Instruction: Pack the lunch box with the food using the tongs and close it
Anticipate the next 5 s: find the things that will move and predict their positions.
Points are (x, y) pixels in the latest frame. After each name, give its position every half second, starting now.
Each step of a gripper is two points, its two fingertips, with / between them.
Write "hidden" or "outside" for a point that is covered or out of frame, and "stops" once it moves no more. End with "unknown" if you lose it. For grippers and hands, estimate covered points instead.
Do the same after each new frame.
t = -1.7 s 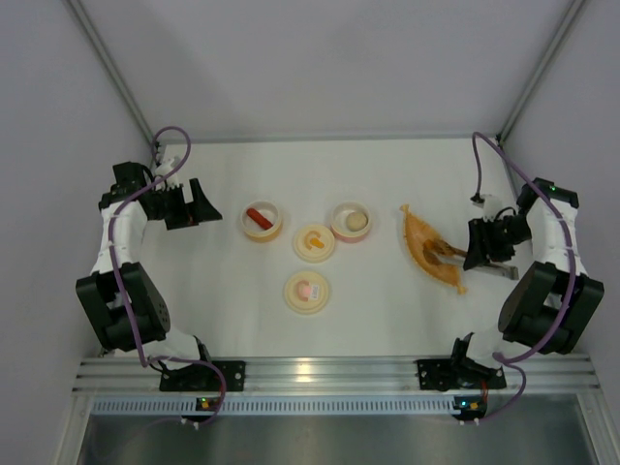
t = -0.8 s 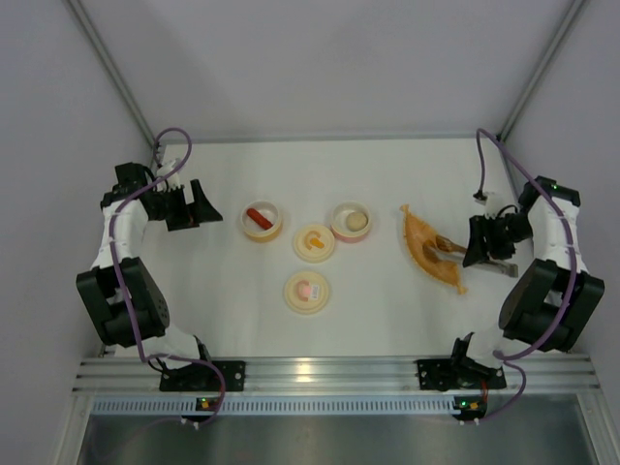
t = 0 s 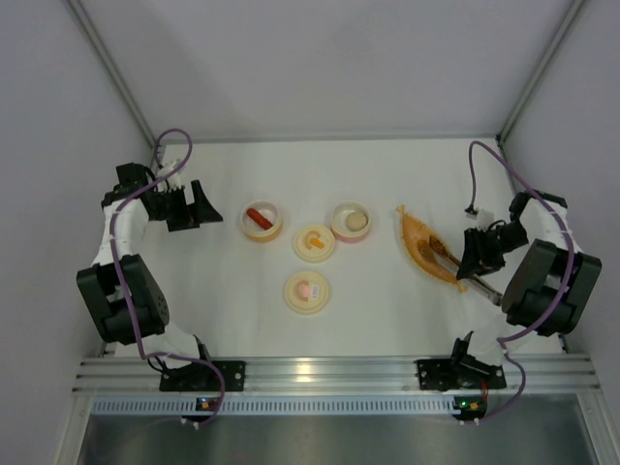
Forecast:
metal tongs: (459, 270) (470, 259) (471, 251) (454, 244) (415, 241) (399, 242) (392, 242) (387, 243) (385, 243) (385, 243) (411, 240)
brown fried food piece: (425, 248) (428, 248) (429, 243) (415, 233) (372, 232) hidden hidden hidden hidden hidden hidden
robot's left gripper: (200, 224)/(222, 218) (200, 224)/(222, 218) (200, 224)/(222, 218) (243, 221)/(265, 231) (318, 213)/(325, 250) (365, 229)/(365, 267) (379, 228)/(380, 265) (382, 233)/(382, 254) (380, 242)/(379, 253) (380, 233)/(377, 264) (356, 199)/(362, 242)
robot's right gripper: (458, 278)/(463, 279) (465, 265)/(469, 265) (471, 257)/(473, 257) (460, 251)/(463, 251) (408, 247)/(410, 247) (396, 250)/(398, 250) (391, 250)/(393, 250) (388, 253)/(389, 252) (383, 257)/(385, 255) (383, 259)/(384, 259) (404, 252)/(405, 251)

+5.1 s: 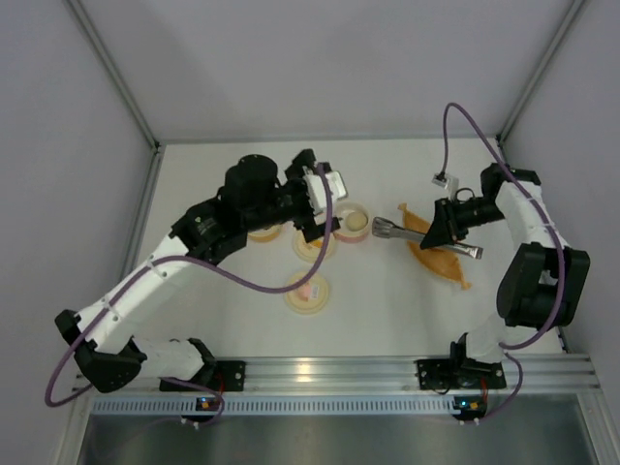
metal tongs: (424, 238) (461, 240) (473, 247) (475, 248) (475, 246) (471, 250) (467, 256) (469, 239) (424, 218) (330, 202) (299, 200)
brown fried food piece: hidden (435, 247) (435, 247) (434, 246) (430, 243) (428, 243) (426, 245) (426, 232) (377, 210) (286, 195) (258, 193)
robot's left gripper: (326, 175)/(342, 217) (254, 197)/(280, 217) (253, 204)/(277, 221) (251, 204)/(277, 220) (251, 210)/(277, 225) (251, 210)/(276, 226) (251, 210)/(276, 226) (250, 210)/(275, 225) (227, 209)/(253, 213) (218, 215)/(244, 216) (204, 220)/(230, 217)
robot's right gripper: (421, 247)/(423, 246) (457, 250)/(465, 245) (472, 257)/(481, 250) (473, 259)/(482, 252) (471, 257)/(480, 249) (464, 265)/(473, 258) (465, 265)/(470, 261) (467, 247)/(472, 243) (429, 228)/(433, 224) (330, 211)/(333, 206) (297, 211)/(301, 208)

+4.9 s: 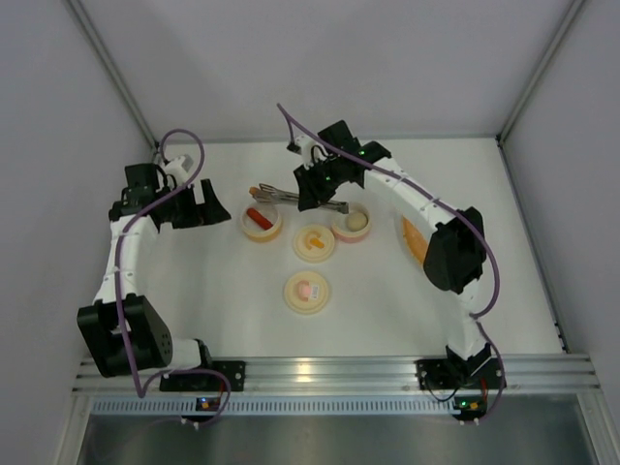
metal tongs: (299, 200) (297, 206) (296, 208) (295, 207) (314, 196) (406, 189) (474, 204) (473, 222) (472, 228) stops
brown fried food piece: (258, 192) (260, 201) (259, 203) (263, 211) stops
robot's left gripper: (204, 219)/(230, 216) (205, 224)/(230, 220) (204, 225)/(230, 220) (205, 225)/(230, 221) (206, 225)/(231, 222) (198, 221)/(225, 220) (197, 220)/(225, 217) (197, 222)/(224, 219) (195, 221)/(223, 220) (194, 219)/(222, 225) (266, 266)/(288, 283)
robot's right gripper: (299, 208)/(303, 205) (298, 216)/(302, 212) (296, 218)/(300, 214) (294, 220)/(302, 212) (299, 218)/(306, 211) (410, 181)/(420, 178) (473, 211)/(484, 211) (466, 232)/(478, 232) (461, 235)/(485, 234) (468, 209)/(498, 206) (469, 185)/(501, 183)

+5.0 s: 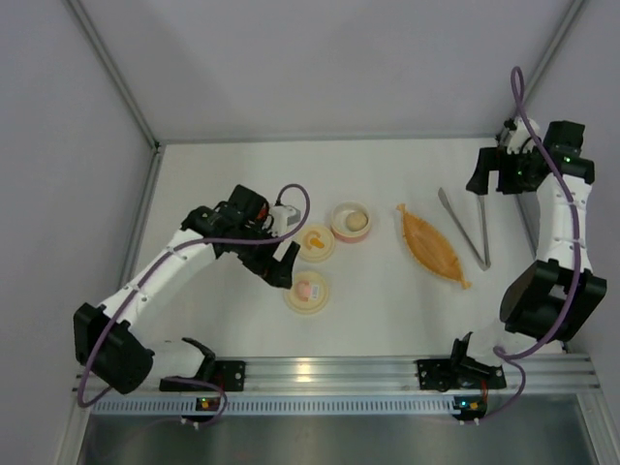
cream lid with pink tab: (306, 292) (306, 292) (306, 292) (311, 295) (314, 292) (307, 257) (286, 208) (265, 205) (264, 206) (257, 206) (258, 210)
robot's left gripper: (267, 268)/(290, 285) (275, 281)/(306, 290) (289, 287)/(315, 294) (303, 296)/(312, 299) (306, 286)/(308, 287) (305, 254)/(307, 256) (283, 211)/(284, 212) (259, 198)/(260, 199) (260, 202)/(261, 202) (251, 201)/(253, 202) (251, 204)/(253, 205)
robot's right gripper: (468, 187)/(500, 185) (463, 200)/(494, 199) (459, 211)/(489, 211) (458, 215)/(488, 214) (456, 218)/(486, 218) (422, 227)/(443, 226) (404, 232)/(422, 232) stops

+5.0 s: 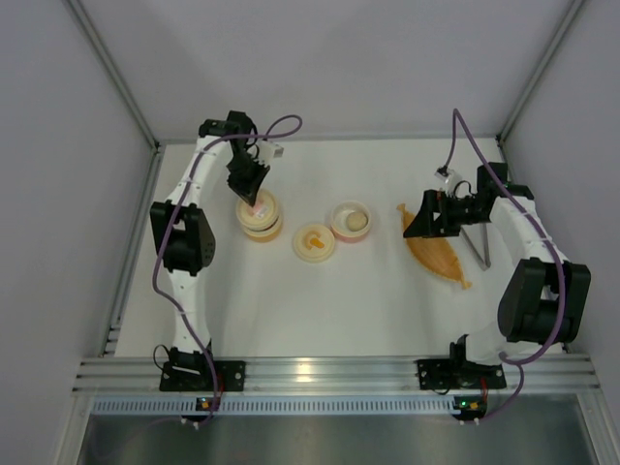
robot's left gripper: (251, 204)/(253, 205) (254, 210)/(255, 211) (254, 208)/(262, 213) (254, 222)/(264, 225) (254, 223)/(266, 227) (250, 217)/(266, 223) (251, 213)/(265, 219) (255, 212)/(262, 216) (256, 213)/(262, 216) (257, 213)/(259, 214) (256, 200)/(257, 201)

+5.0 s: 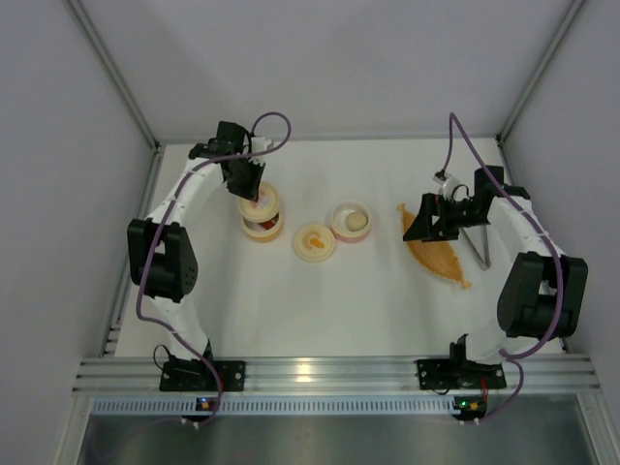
cream lid with pink tab: (259, 201) (262, 210) (254, 221) (260, 215) (261, 217) (262, 217) (262, 217) (263, 217) (270, 220) (275, 223) (275, 223)
yellow round lunch box: (262, 222) (262, 222) (262, 222) (262, 222) (262, 222) (262, 222) (262, 222) (263, 222) (271, 224) (275, 227) (275, 227)
robot's left gripper: (256, 199)/(257, 200) (258, 206)/(260, 206) (250, 218)/(252, 217) (256, 211)/(258, 211) (257, 213)/(259, 212) (258, 214)/(260, 213) (258, 214)/(260, 214) (259, 214)/(261, 214) (269, 216)/(270, 216) (271, 218)/(272, 219) (258, 205)/(274, 224)

